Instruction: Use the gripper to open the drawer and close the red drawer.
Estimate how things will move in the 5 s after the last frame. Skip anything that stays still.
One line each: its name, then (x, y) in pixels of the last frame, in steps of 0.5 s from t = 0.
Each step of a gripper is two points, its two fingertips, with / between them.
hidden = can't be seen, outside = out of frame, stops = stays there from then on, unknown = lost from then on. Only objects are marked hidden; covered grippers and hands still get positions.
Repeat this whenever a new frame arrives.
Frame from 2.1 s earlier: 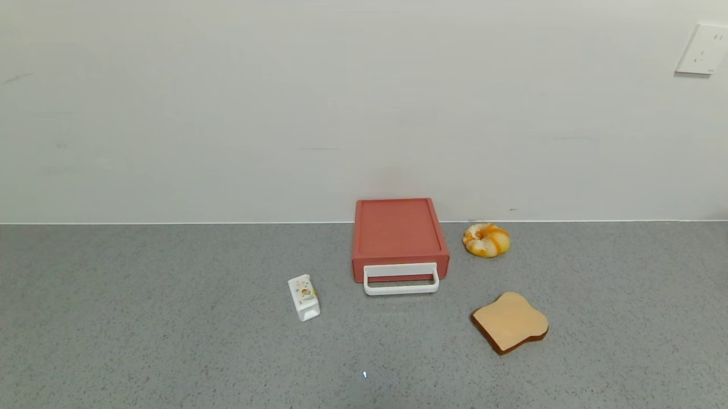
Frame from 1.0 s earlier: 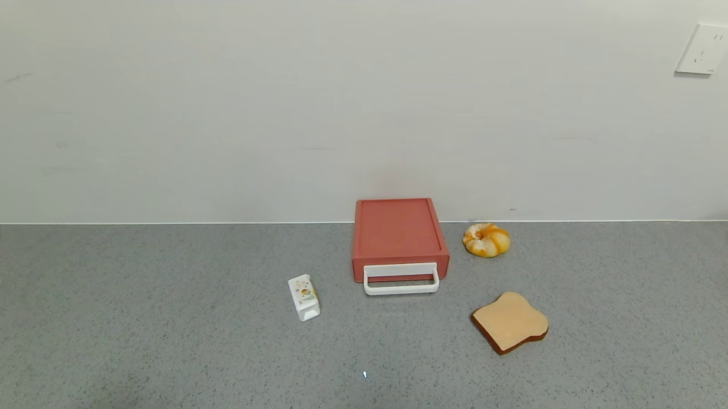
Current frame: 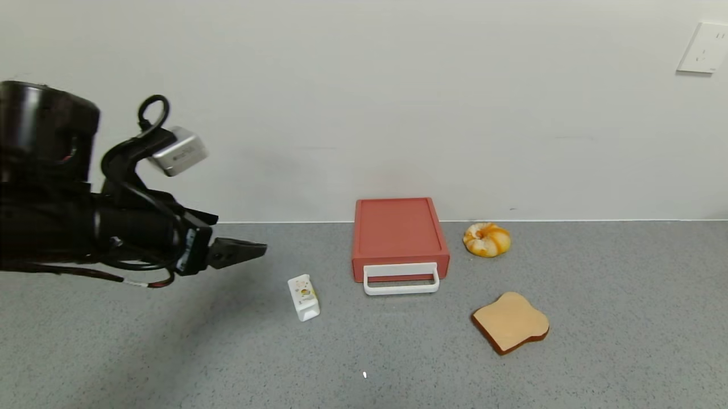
robot's left gripper: (221, 225)/(265, 253) (307, 235)/(346, 264) (360, 250)/(400, 281) (397, 273)/(413, 286) (417, 275)/(420, 277) (427, 280)/(429, 281) (427, 281)/(430, 282) (422, 278)/(424, 279) (421, 280)/(424, 280) (421, 282)/(423, 282) (418, 289)/(421, 289)

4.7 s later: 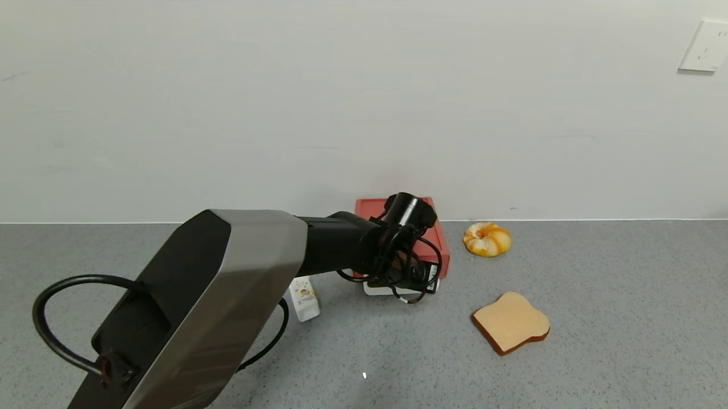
red drawer with white handle: (400, 248) (400, 251) (401, 254) (402, 258) (402, 264) (403, 268) (404, 276) (404, 282) (404, 287) (403, 292) (403, 298)
robot's left gripper: (420, 284)/(422, 285) (419, 291)/(421, 292) (419, 297)/(422, 298) (419, 304)/(422, 304) (418, 311)/(421, 311) (420, 318)/(422, 318) (424, 329)/(427, 329) (422, 339)/(425, 339) (424, 344)/(427, 344) (424, 353)/(427, 354) (422, 364)/(425, 364)

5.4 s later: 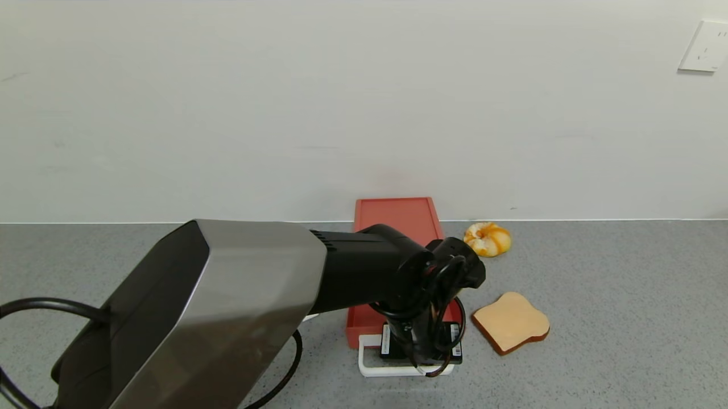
red drawer with white handle: (405, 306) (405, 311) (406, 317) (407, 322) stops
robot's left gripper: (426, 367)/(429, 367) (426, 374)/(429, 374) (428, 382)/(432, 382) (430, 387)/(434, 387) (435, 383)/(438, 383) (429, 367)/(433, 368) (410, 334)/(414, 335) (395, 309)/(398, 310) (368, 304)/(370, 306) (360, 311)/(363, 313) (365, 338)/(366, 341)

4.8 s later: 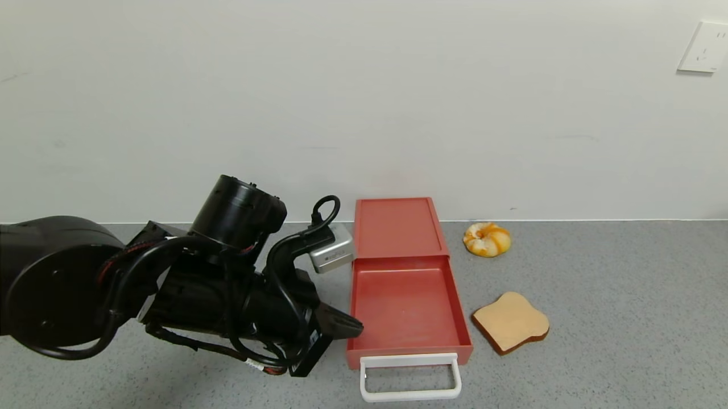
robot's left gripper: (358, 332)/(360, 335) (382, 362)/(383, 365) (397, 395)/(398, 399) outside outside outside (402, 404)/(404, 408) (400, 390)/(401, 393) (398, 378)/(399, 381) (398, 380)/(400, 384) (404, 395)/(406, 399)

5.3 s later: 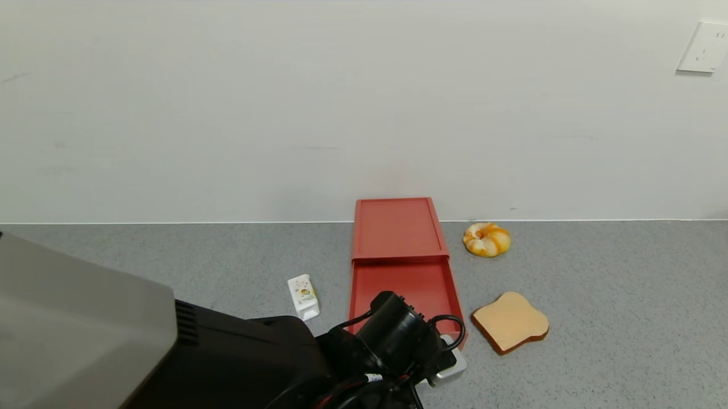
red drawer with white handle: (405, 309) (405, 308) (404, 306) (404, 302) (404, 292) (403, 281) (403, 271) (402, 261) (402, 254) (401, 250) (400, 248)
robot's left gripper: (407, 408)/outside (405, 404)/(407, 407) (404, 393)/(405, 396) (401, 379)/(403, 382) (401, 366)/(403, 369) (401, 351)/(402, 354) (399, 334)/(400, 337) (396, 319)/(398, 321) (396, 311)/(398, 313) (396, 305)/(398, 307) (396, 299)/(398, 301)

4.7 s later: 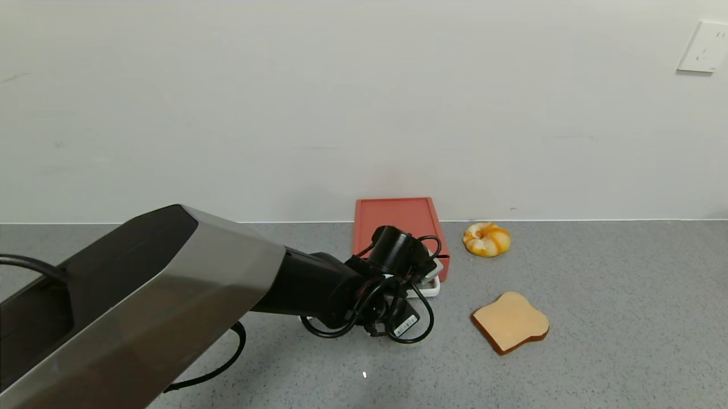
robot's left gripper: (397, 303)/(399, 305) (396, 298)/(397, 300) (394, 299)/(396, 301) (391, 309)/(393, 311) (389, 311)/(391, 312) (387, 306)/(389, 308) (368, 296)/(371, 297) (347, 284)/(350, 286) (320, 273)/(347, 290) (313, 255)/(350, 279) (291, 247)/(332, 271)

